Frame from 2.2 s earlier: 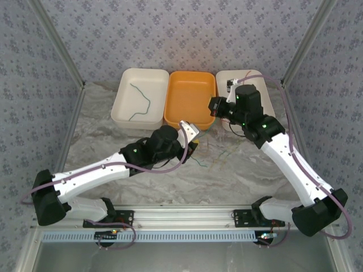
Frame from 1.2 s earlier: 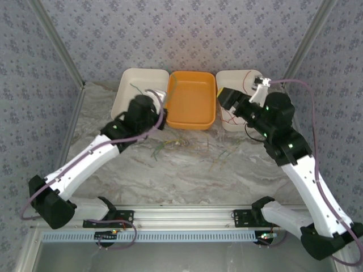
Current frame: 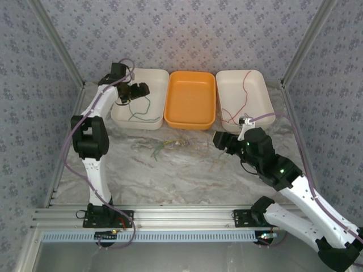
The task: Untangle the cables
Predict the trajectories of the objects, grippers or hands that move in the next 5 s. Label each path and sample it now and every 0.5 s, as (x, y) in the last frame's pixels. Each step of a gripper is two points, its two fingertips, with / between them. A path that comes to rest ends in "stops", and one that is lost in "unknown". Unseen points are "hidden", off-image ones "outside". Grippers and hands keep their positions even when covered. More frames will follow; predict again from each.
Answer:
yellow-green striped cable: (223, 155) (223, 155) (223, 155) (223, 155) (216, 148) (206, 144) (195, 143) (184, 142) (184, 137) (187, 131) (191, 125)
robot's left gripper: (133, 98)/(147, 93) (137, 99)/(157, 95) (175, 152)/(189, 154) (181, 162)/(195, 166) (181, 163)/(193, 167) (190, 153)/(206, 159) (200, 150)/(201, 151) (180, 144)/(180, 144) (171, 146)/(171, 146) (175, 152)/(175, 153) (178, 133)/(178, 133)
robot's right gripper: (216, 133)/(229, 135) (234, 146)/(245, 151) (232, 151)/(240, 155) (230, 150)/(234, 152) (225, 136)/(225, 136) (209, 140)/(209, 140) (207, 141)/(208, 141) (215, 130)/(215, 130) (213, 114)/(214, 114) (224, 100)/(237, 91) (237, 115)/(252, 113)

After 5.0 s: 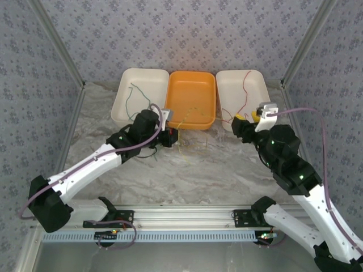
yellow-green striped cable: (191, 125) (177, 104) (179, 93) (182, 96) (181, 102) stops
yellow-green striped cable: (165, 146) (165, 146) (165, 146) (165, 146) (165, 146) (165, 146) (165, 146) (165, 146) (165, 146) (189, 139) (201, 138)
long yellow cable: (184, 146) (184, 146) (184, 146) (184, 146) (184, 146) (184, 146) (184, 146) (184, 146) (183, 145) (194, 131) (202, 126)
robot's left gripper: (178, 133)/(178, 133) (166, 102)/(166, 102) (175, 90)/(175, 90) (177, 105)/(182, 101) (167, 94)/(180, 87) (148, 153)/(159, 149) (154, 149)/(162, 145) (156, 149)/(164, 145) (156, 153)/(165, 148) (156, 149)/(164, 145) (168, 151)/(178, 148)
robot's right gripper: (237, 115)/(252, 113) (234, 128)/(246, 128) (229, 133)/(240, 132) (230, 136)/(241, 136) (222, 141)/(232, 142) (204, 156)/(213, 156) (197, 151)/(207, 151) (192, 142)/(199, 141) (190, 132)/(190, 131) (200, 87)/(201, 87) (206, 96)/(206, 96)

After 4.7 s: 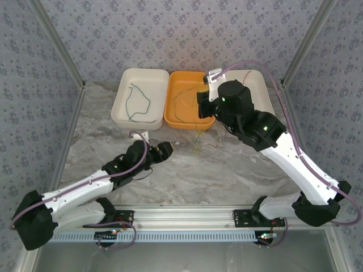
yellow-green striped cable: (198, 136) (204, 139) (210, 143) (211, 144) (212, 147) (215, 151) (216, 151) (217, 151) (216, 153) (214, 154) (209, 155)
long yellow cable: (198, 126) (205, 126) (212, 126) (215, 126) (216, 130) (217, 134) stops
robot's left gripper: (160, 149)/(171, 145) (174, 150)/(184, 149) (192, 151)/(206, 154) (200, 144)/(210, 149) (198, 158)/(208, 163) (194, 158)/(205, 162) (196, 159)/(207, 159) (207, 172)/(215, 166) (199, 178)/(208, 171) (201, 170)/(206, 165) (189, 160)/(189, 160)
robot's right gripper: (200, 92)/(201, 92) (213, 96)/(213, 96) (223, 96)/(224, 96) (227, 97)/(227, 97) (226, 102)/(226, 102) (232, 107)/(232, 107) (237, 107)/(238, 107) (240, 107)/(240, 107) (240, 107)/(241, 107) (241, 107)/(241, 107) (248, 102)/(248, 102)

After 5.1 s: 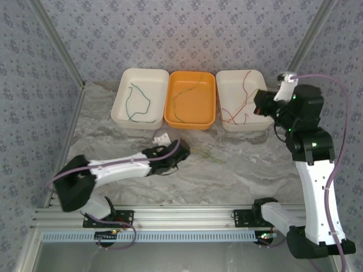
yellow-green striped cable: (208, 155) (169, 119) (149, 116) (159, 134) (170, 151) (166, 153) (165, 152) (166, 153) (169, 155) stops
long yellow cable: (218, 133) (199, 104) (188, 110) (185, 125) (181, 140) (178, 143) stops
robot's left gripper: (179, 152)/(179, 152) (121, 116)/(122, 116) (86, 117)/(87, 117) (119, 114)/(120, 114) (148, 123)/(148, 123) (153, 126)/(153, 126) (152, 128)/(152, 128) (154, 130)/(154, 130) stops
robot's right gripper: (257, 92)/(258, 92) (287, 69)/(287, 70) (275, 99)/(276, 99) (242, 123)/(242, 123) (222, 141)/(229, 143) (187, 155)/(193, 152) (169, 157)/(174, 155) (163, 146)/(167, 145) (163, 144)/(167, 143) (168, 147)/(172, 147) (165, 148)/(170, 147)

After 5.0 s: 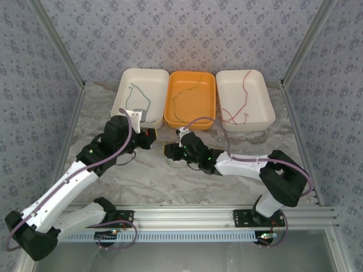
yellow-green striped cable: (170, 155) (171, 155) (171, 154) (172, 154) (187, 135) (223, 108) (214, 112) (194, 129) (191, 139) (192, 145) (191, 148)
long yellow cable: (178, 143) (178, 144) (179, 144) (179, 144) (179, 145) (179, 157) stops
robot's left gripper: (156, 131)/(156, 131) (156, 132)/(156, 132) (151, 130)/(151, 130) (143, 130)/(143, 130) (139, 144)/(139, 144) (137, 152)/(137, 152) (138, 139)/(149, 137) (173, 129)/(184, 135) (182, 134)/(190, 142) (180, 132)/(183, 134) (161, 119)/(172, 120)
robot's right gripper: (165, 148)/(170, 147) (163, 146)/(167, 146) (165, 145)/(165, 145) (171, 145)/(171, 145) (189, 133)/(189, 133) (233, 99)/(233, 99) (218, 107)/(218, 107) (193, 131)/(194, 131) (191, 138)/(191, 138) (192, 142)/(192, 142) (195, 145)/(195, 144)

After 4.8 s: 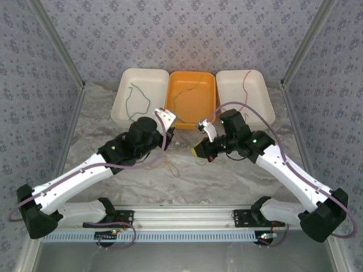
yellow-green striped cable: (193, 151) (189, 145) (186, 139) (183, 141) (176, 141) (170, 139) (176, 142) (185, 132) (196, 105) (193, 102) (185, 103)
robot's left gripper: (171, 123)/(172, 124) (168, 139)/(178, 130) (182, 142)/(186, 132) (177, 136)/(177, 136) (171, 126)/(171, 126) (166, 123)/(166, 123) (156, 121)/(169, 119) (117, 114)/(128, 111) (144, 137)/(158, 133) (138, 152)/(151, 148) (135, 159)/(148, 155)
robot's right gripper: (192, 150)/(193, 150) (192, 143)/(192, 142) (182, 145)/(182, 145) (182, 148)/(182, 148) (175, 149)/(175, 148) (169, 153)/(169, 153) (171, 150)/(171, 150) (189, 145)/(189, 145) (194, 108)/(194, 108) (189, 98)/(190, 98) (194, 103)/(203, 103)

